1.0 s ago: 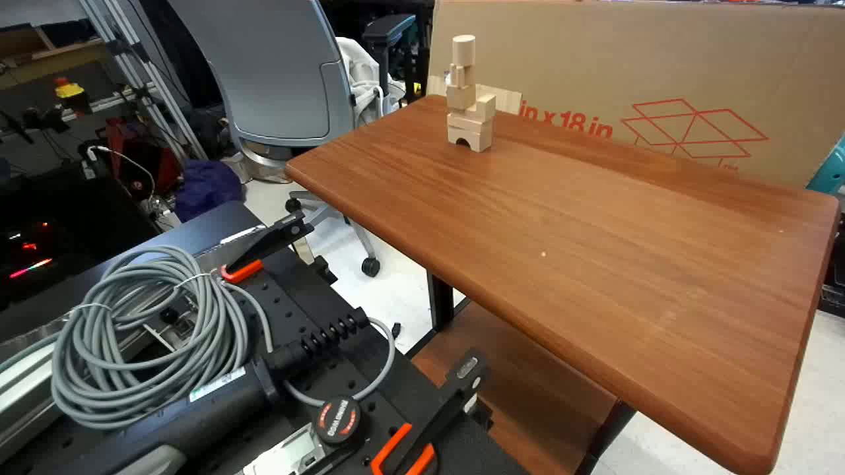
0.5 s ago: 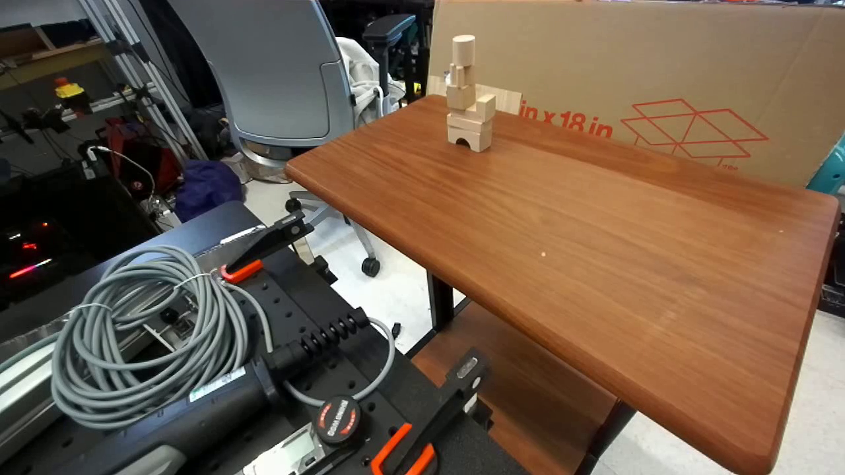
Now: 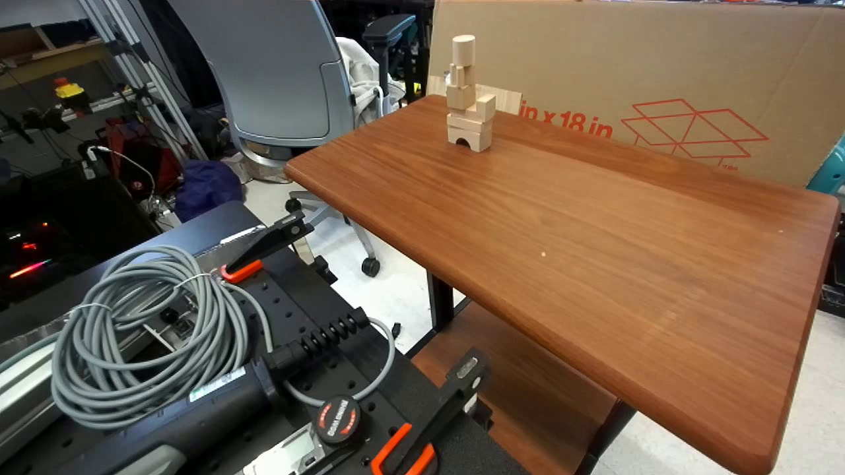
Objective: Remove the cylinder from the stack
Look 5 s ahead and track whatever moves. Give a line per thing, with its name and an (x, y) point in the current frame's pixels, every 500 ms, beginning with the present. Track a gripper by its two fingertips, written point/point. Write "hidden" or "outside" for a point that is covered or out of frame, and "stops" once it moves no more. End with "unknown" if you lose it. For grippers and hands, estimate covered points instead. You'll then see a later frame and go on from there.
wooden cylinder block: (463, 50) (463, 50) (463, 50) (463, 50) (463, 50) (463, 50) (462, 40) (459, 24) (456, 8) hidden (621, 17)

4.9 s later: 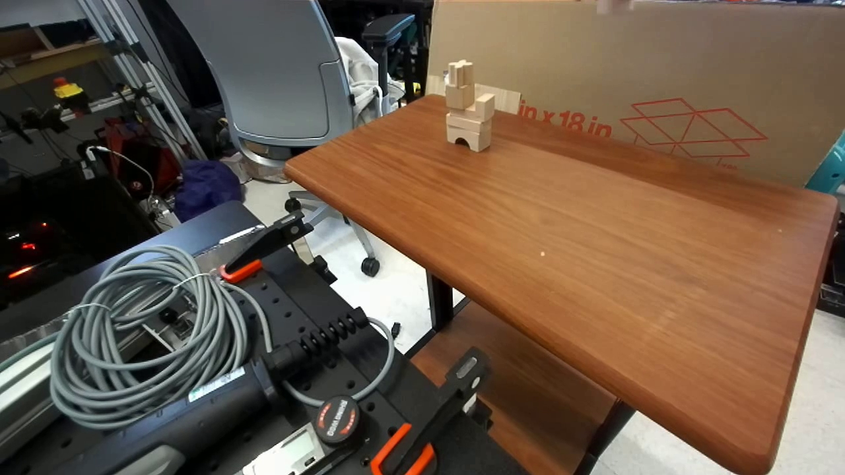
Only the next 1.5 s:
wooden cylinder block: (615, 1) (661, 116) (635, 183) (632, 181)
black robot gripper: outside (644, 116)/(681, 129) (616, 165)/(651, 181) (597, 112)/(657, 133)

